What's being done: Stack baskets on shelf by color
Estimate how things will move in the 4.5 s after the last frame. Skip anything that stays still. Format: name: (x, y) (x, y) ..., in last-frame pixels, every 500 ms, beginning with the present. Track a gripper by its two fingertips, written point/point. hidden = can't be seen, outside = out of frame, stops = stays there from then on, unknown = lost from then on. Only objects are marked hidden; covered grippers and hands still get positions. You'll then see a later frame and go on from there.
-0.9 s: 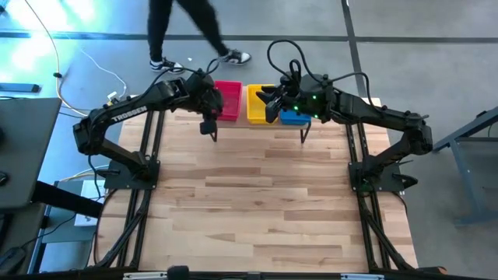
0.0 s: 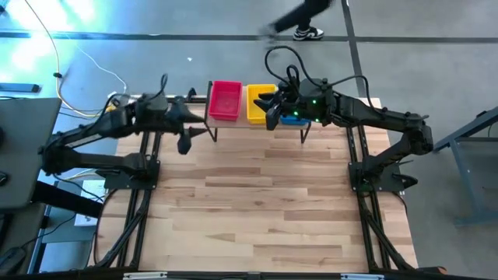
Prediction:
robot's left gripper: (207, 121)/(209, 129) (197, 134)/(198, 142) (198, 144)/(198, 150) (201, 149)/(201, 156) stops
robot's right gripper: (254, 100)/(258, 95) (262, 99)/(265, 95) (302, 92)/(304, 87) (335, 106)/(336, 100) (326, 134)/(327, 129) (312, 149)/(313, 144) stops

